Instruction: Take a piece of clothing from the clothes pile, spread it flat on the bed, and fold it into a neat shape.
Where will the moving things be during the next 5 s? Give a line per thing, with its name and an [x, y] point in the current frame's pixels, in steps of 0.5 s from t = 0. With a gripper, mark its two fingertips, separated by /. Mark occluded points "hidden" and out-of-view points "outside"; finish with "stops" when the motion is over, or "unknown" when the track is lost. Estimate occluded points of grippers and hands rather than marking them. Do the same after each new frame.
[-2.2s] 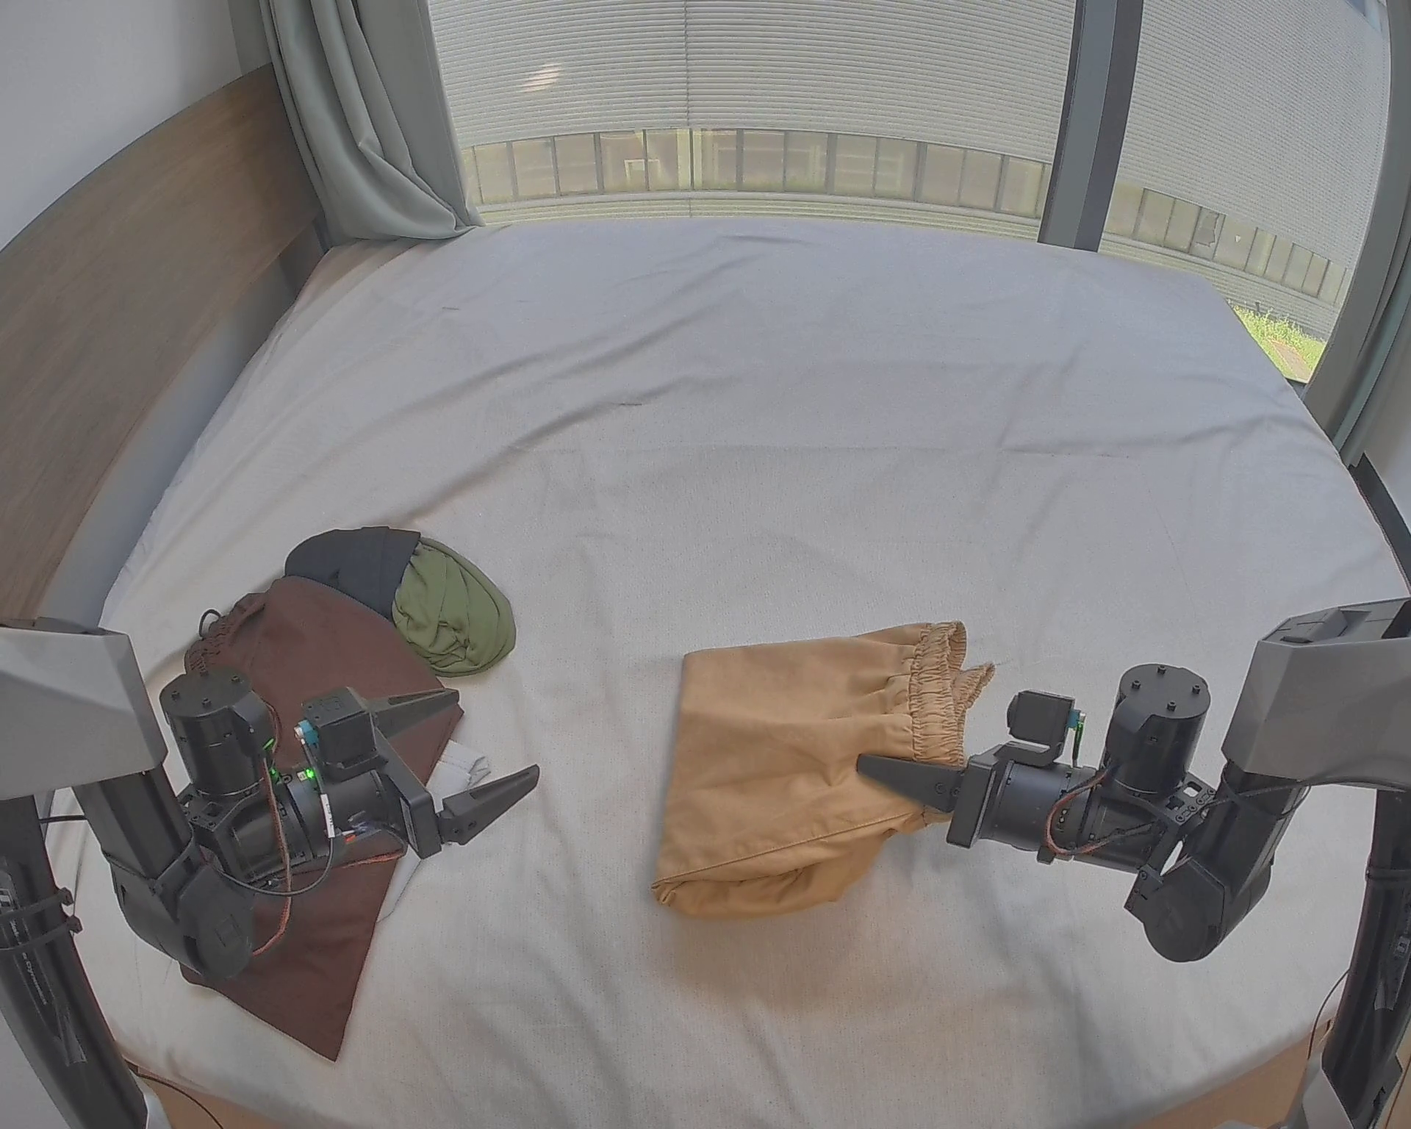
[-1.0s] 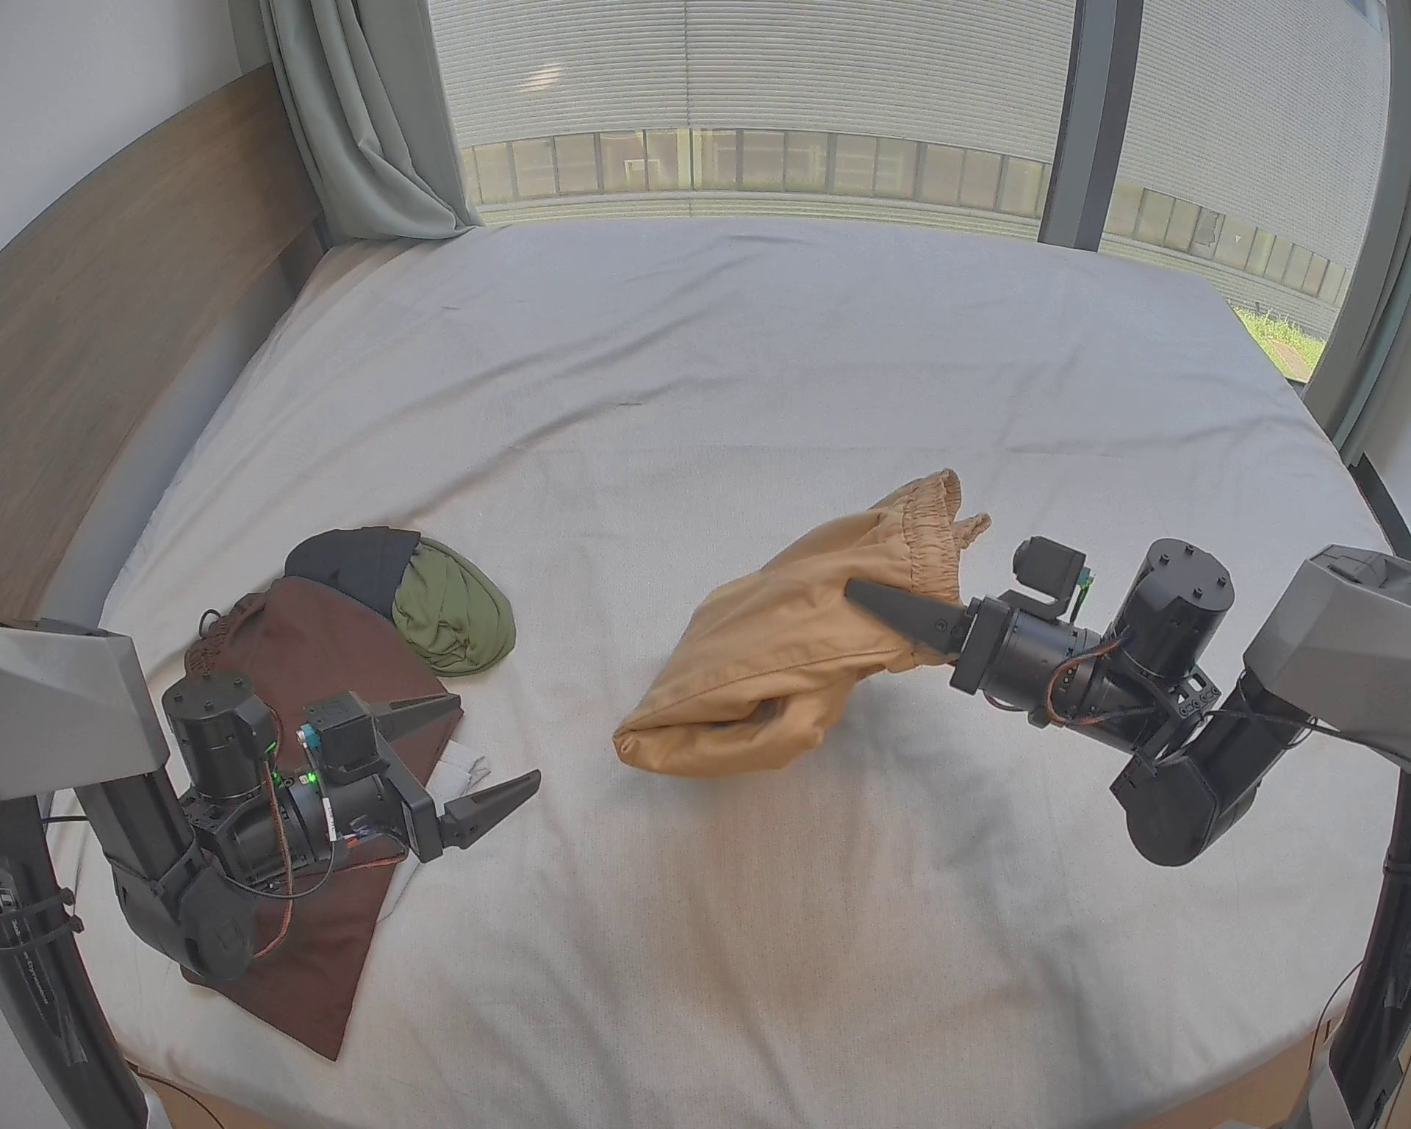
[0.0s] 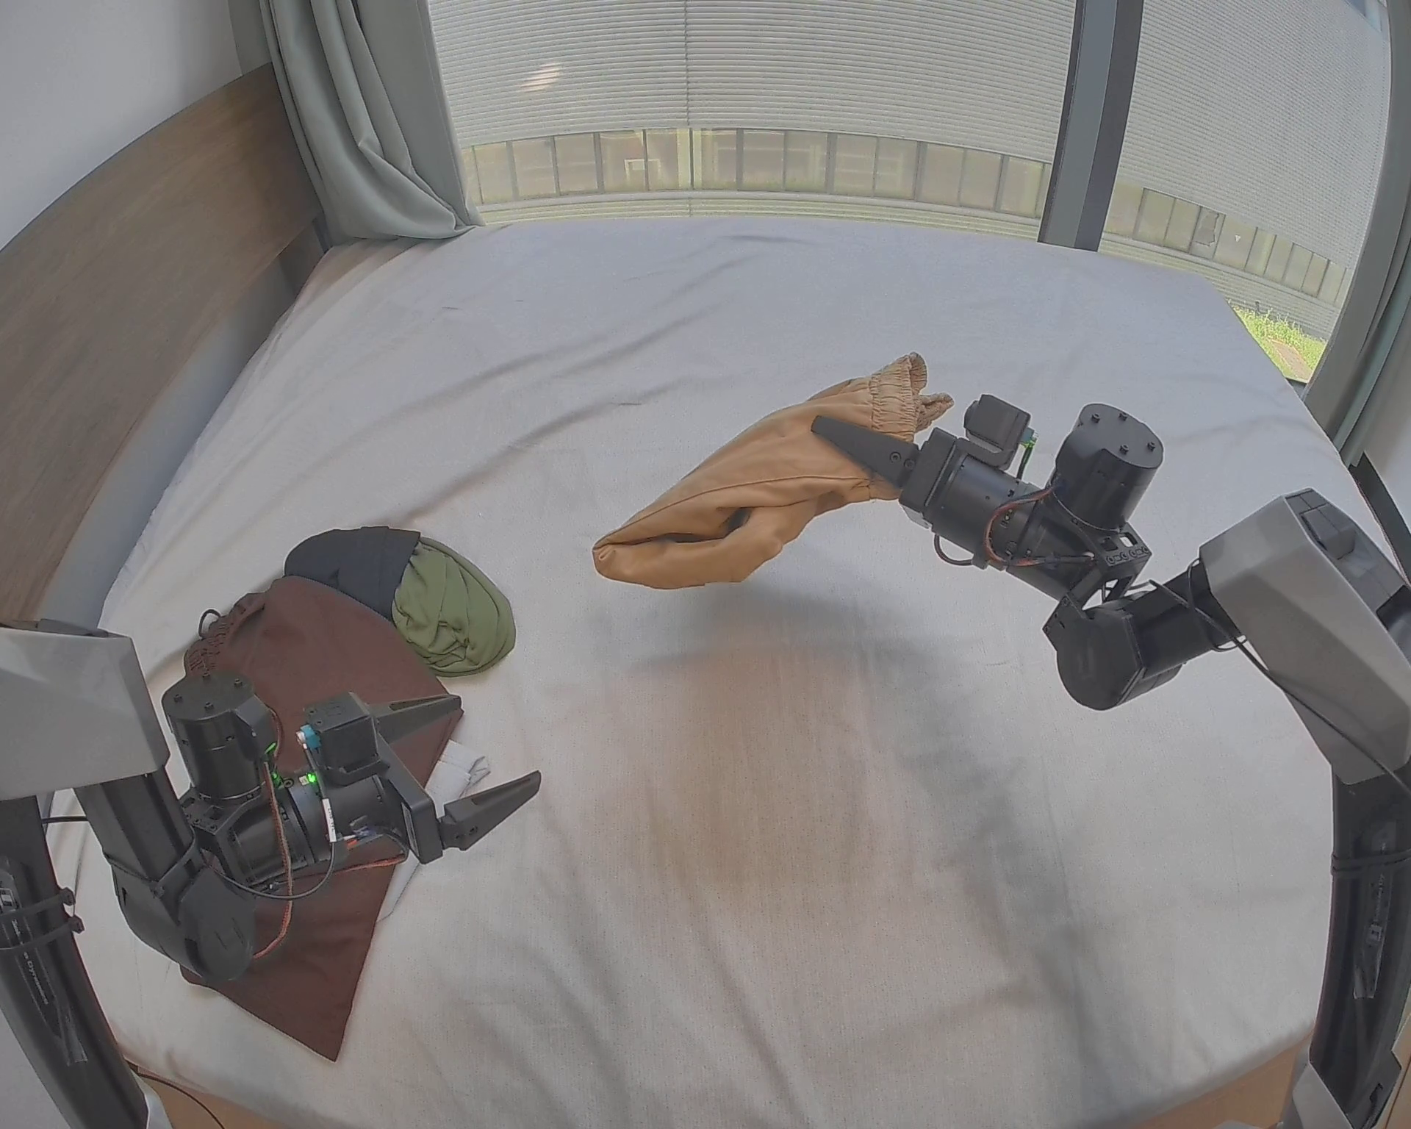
tan shorts: [767, 483] [780, 523] [779, 510] [775, 525] [772, 545] [774, 547] [782, 569] [789, 591] stops
robot's right gripper: [818, 420]/[824, 428] [825, 466]/[831, 473] [821, 456]/[828, 463] [818, 394]/[825, 403] [809, 507]/[817, 514] [817, 507]/[826, 515] [827, 581]/[837, 587] [843, 629]/[853, 635] [835, 619]/[875, 644] [910, 566]/[949, 599] [903, 506]/[943, 542]

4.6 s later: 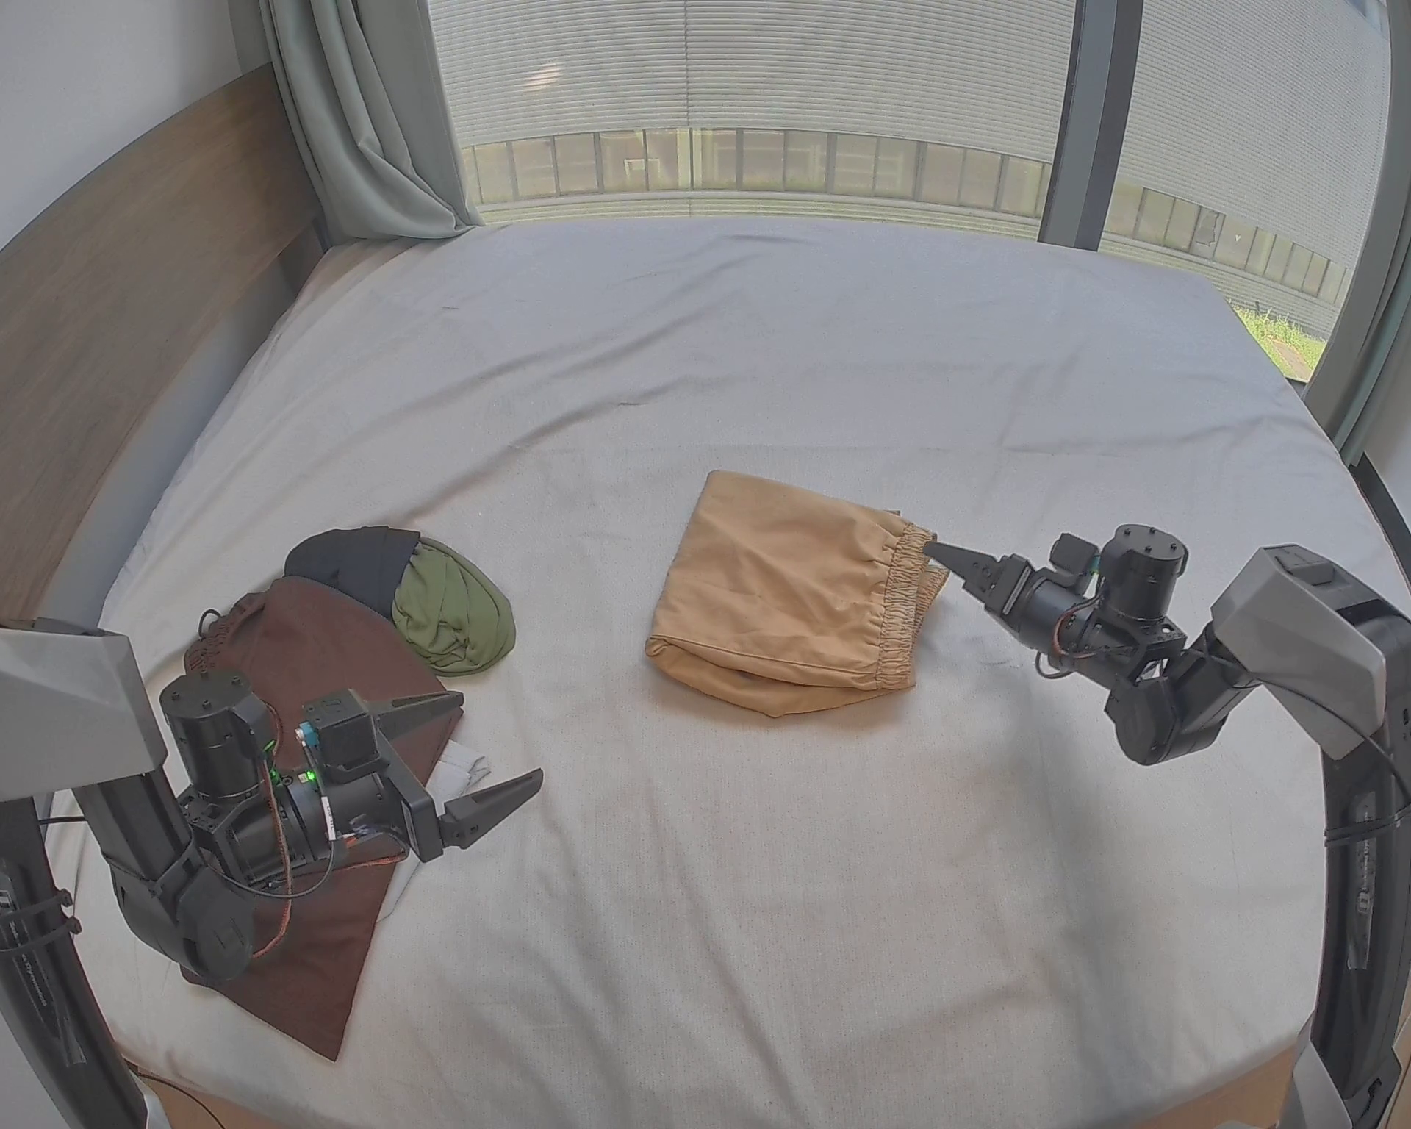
robot's left gripper: [463, 702]/[538, 777] [463, 698]/[538, 773] [464, 699]/[539, 774] [464, 701]/[539, 777] [468, 705]/[542, 781] [476, 711]/[552, 791] [459, 750]/[537, 845] [401, 738]/[485, 862] [339, 726]/[430, 859] [262, 764]/[361, 896] [218, 844]/[319, 992]
robot's right gripper: [929, 544]/[969, 580] [894, 501]/[934, 537] [850, 530]/[893, 559] [843, 575]/[887, 600] [844, 564]/[889, 588] [858, 583]/[922, 577] [944, 671]/[1017, 626] [1099, 664]/[1169, 617] [1208, 676]/[1273, 617] [1315, 679]/[1374, 614] [1356, 841]/outside

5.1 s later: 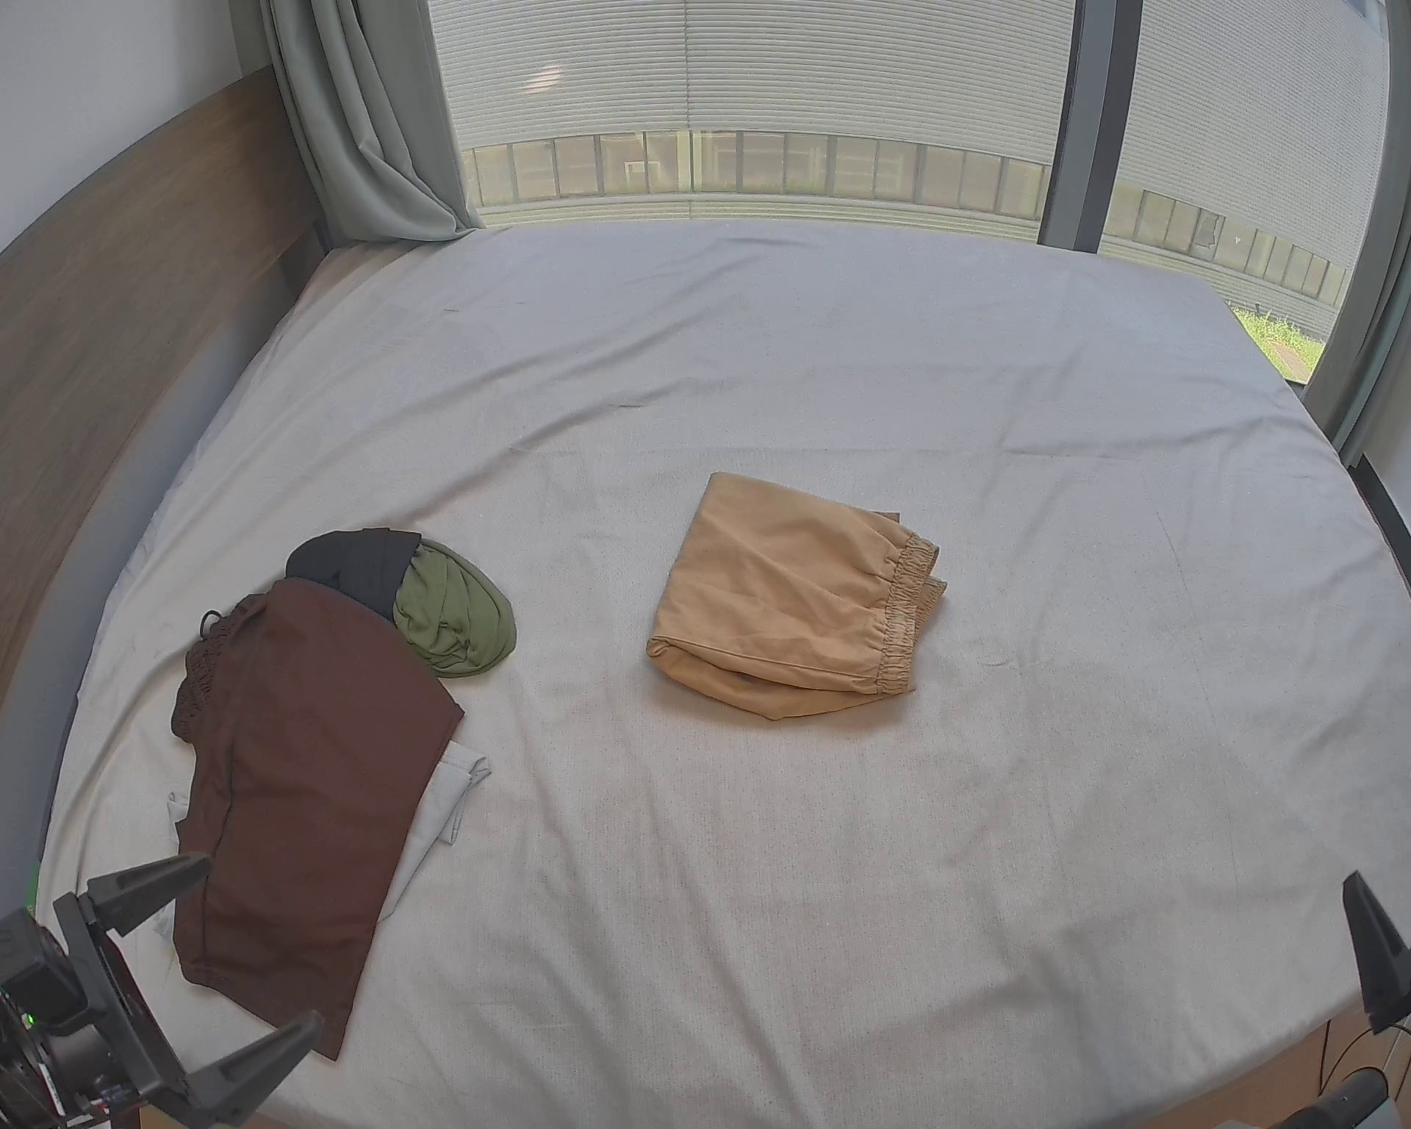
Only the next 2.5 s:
robot's left gripper: [207, 864]/[309, 1014] [164, 957]/[276, 1102] [109, 946]/[222, 1056] [69, 934]/[177, 1018] [60, 946]/[159, 998] [60, 946]/[159, 998]
robot's right gripper: [1355, 873]/outside [1310, 998]/[1384, 884] [1348, 926]/outside [1339, 937]/outside [1324, 951]/[1399, 895] [1324, 951]/[1398, 895]

